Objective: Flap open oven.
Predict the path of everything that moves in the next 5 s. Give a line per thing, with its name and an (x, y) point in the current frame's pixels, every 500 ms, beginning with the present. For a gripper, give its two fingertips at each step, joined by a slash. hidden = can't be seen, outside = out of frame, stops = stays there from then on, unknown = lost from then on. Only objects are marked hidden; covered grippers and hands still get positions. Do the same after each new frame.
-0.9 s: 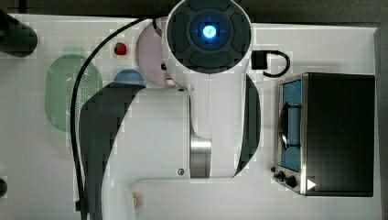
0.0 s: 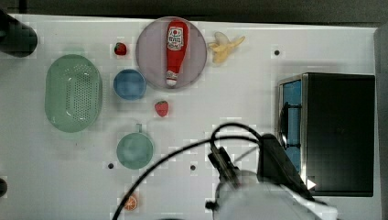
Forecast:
blue oven door with black handle: (291, 125) (291, 125) (291, 125) (291, 125) (291, 125) (290, 125) (289, 125) (279, 125) (268, 124) (263, 124) (257, 123)
gripper: (237, 188)/(224, 165) (246, 161)/(238, 150) (286, 139)/(275, 133) (305, 134)/(294, 132) (307, 132)/(297, 131) (303, 133)/(292, 132) (299, 132)/(289, 131) (276, 126)/(266, 127) (248, 127)/(240, 128) (236, 132)/(228, 132) (224, 122)/(216, 119)

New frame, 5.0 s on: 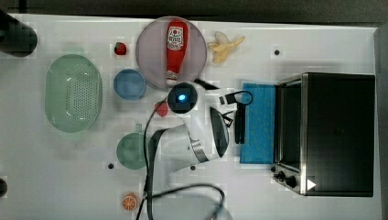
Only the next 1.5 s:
gripper: (223, 120)/(215, 115) (221, 100)/(214, 91) (234, 123)/(225, 111) (231, 124)/(222, 112)

